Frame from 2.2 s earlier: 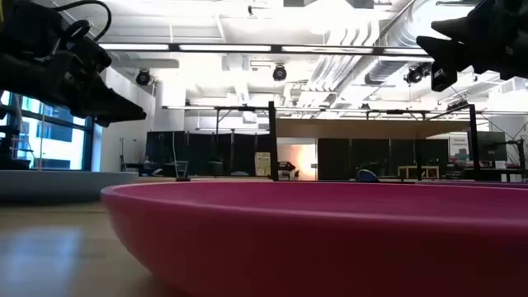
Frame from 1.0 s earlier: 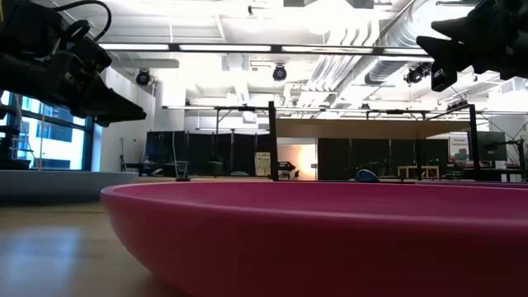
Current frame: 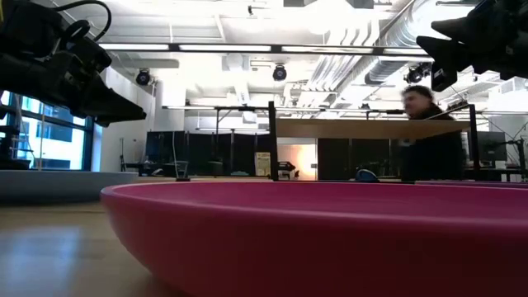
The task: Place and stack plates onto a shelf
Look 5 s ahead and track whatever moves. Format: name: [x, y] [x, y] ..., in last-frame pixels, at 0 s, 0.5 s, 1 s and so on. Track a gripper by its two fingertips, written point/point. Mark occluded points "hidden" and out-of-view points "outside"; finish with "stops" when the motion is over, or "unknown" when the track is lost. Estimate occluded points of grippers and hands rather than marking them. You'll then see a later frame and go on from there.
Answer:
robot's left gripper: [145, 117]/[142, 113] [146, 116]/[143, 112] [151, 100]/[149, 93] [155, 67]/[152, 55] [156, 77]/[155, 66] [155, 70]/[153, 58] [156, 73]/[155, 61] [152, 15]/[150, 2] outside [183, 6]/outside [181, 24]/[183, 16]
robot's right gripper: [431, 28]/[419, 41] [431, 28]/[419, 41] [431, 28]/[419, 41] outside/[423, 14] outside/[423, 12] [425, 5]/[415, 21] outside/[419, 8] outside [418, 17]/[420, 31] [440, 73]/[443, 83] [435, 106]/[434, 113]

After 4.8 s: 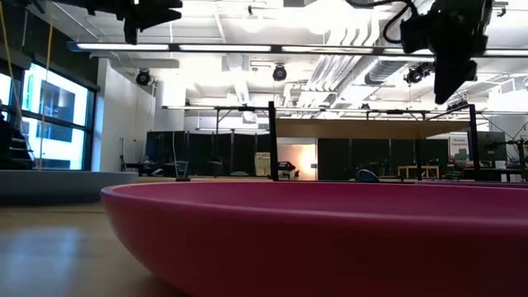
purple plate: [492, 191] [492, 191] [492, 191] [492, 191] [492, 191] [488, 191] [485, 191] [474, 179] [443, 152] [406, 122] [370, 92]
robot's left gripper: [182, 15]/[183, 6] [179, 41]/[180, 33] [184, 53]/[185, 46] [185, 58]/[187, 51] stops
robot's right gripper: [437, 96]/[439, 104] [434, 125]/[429, 130] [435, 154]/[423, 156] [432, 182]/[416, 181] [430, 195]/[414, 192] [426, 193]/[423, 193] [427, 190]/[427, 190] [422, 173]/[422, 173] [405, 139]/[404, 140] [402, 98]/[402, 98] [402, 84]/[402, 84]

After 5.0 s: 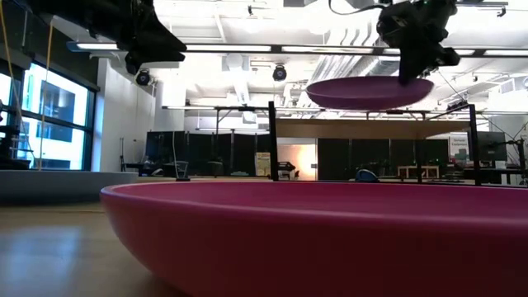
purple plate: [370, 92] [380, 95] [390, 97] [393, 106] [397, 110] [399, 112] stops
robot's left gripper: [185, 58]/[187, 50] [185, 58]/[187, 50] [185, 58]/[187, 50] [185, 57]/[187, 50] [185, 57]/[187, 50] [185, 57]/[187, 50] [185, 57]/[187, 50] [185, 57]/[187, 50] [185, 49]/[184, 40] [170, 17]/[168, 5] [141, 15]/outside
robot's right gripper: [402, 84]/[402, 84] [411, 79]/[411, 79] [431, 87]/[431, 87] [434, 97]/[434, 97] [438, 109]/[438, 109] [439, 113]/[439, 113] [442, 113]/[442, 113] [438, 110]/[443, 110] [408, 70]/[412, 71] [387, 41]/[390, 44] [384, 31]/[387, 34]

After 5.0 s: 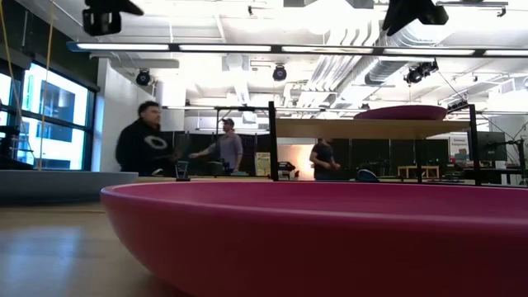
blue-grey plate: [43, 186] [43, 186] [43, 186] [43, 186] [43, 186] [44, 186] [51, 178] [58, 148] [110, 102] [172, 70] [210, 47]
robot's left gripper: [141, 15]/outside [115, 75]/[120, 65] [103, 129]/[109, 125] [105, 159]/[111, 159] [100, 181]/[107, 183] [93, 194]/[99, 196] [84, 187]/[84, 187] [85, 125]/[85, 125] [129, 54]/[129, 54] [162, 32]/[162, 32] [177, 36]/[177, 36]
robot's right gripper: [384, 31]/[387, 34] [384, 21]/[386, 25] [386, 13]/[388, 18] [387, 11]/[389, 15] [387, 11]/[389, 15] [387, 11]/[389, 15] [387, 11]/[389, 15] [387, 11]/[389, 15] [389, 6]/[391, 14] [369, 11]/[376, 22] [329, 28]/[339, 39]

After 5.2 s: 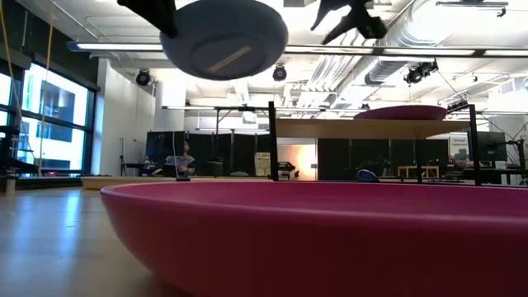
blue-grey plate: [224, 38] [229, 35] [232, 34] [233, 33] [233, 33] [236, 32] [241, 32] [267, 37] [327, 44] [353, 54] [371, 66]
robot's left gripper: [179, 37]/[179, 37] [183, 37]/[183, 37] [183, 36]/[182, 36] [184, 36]/[184, 36] [185, 35]/[185, 35] [195, 30]/[192, 31] [199, 27]/[188, 30] [193, 11]/[184, 13] [184, 16]/[179, 16] [183, 27]/[180, 27] [177, 40]/[175, 40]
robot's right gripper: [311, 32]/[321, 44] [292, 34]/[301, 45] [285, 38]/[294, 50] [278, 48]/[288, 59] [283, 54]/[283, 54] [284, 55]/[284, 55] [285, 55]/[285, 55] [307, 51]/[307, 51] [367, 46]/[367, 46] [391, 57]/[391, 57] [399, 76]/[399, 76]

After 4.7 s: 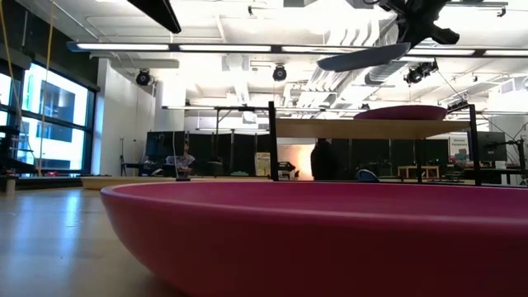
blue-grey plate: [364, 58] [376, 72] [387, 86] [399, 101] [399, 104] [400, 107] stops
robot's left gripper: [180, 33]/[178, 33] [177, 41]/[175, 42] [177, 42]/[175, 43] [176, 42]/[175, 43] [176, 42]/[175, 43] [176, 42]/[175, 43] [176, 42]/[175, 43] [175, 44]/[174, 44] [156, 57]/[154, 53] [110, 42]/[99, 35] [90, 41]/[73, 32]
robot's right gripper: [394, 58]/[394, 58] [407, 81]/[407, 81] [437, 89]/[437, 89] [438, 101]/[438, 101] [437, 106]/[437, 106] [437, 106]/[440, 107] [433, 105]/[441, 108] [433, 91]/[441, 94] [419, 49]/[425, 54] [415, 36]/[421, 42] [398, 20]/[402, 27]

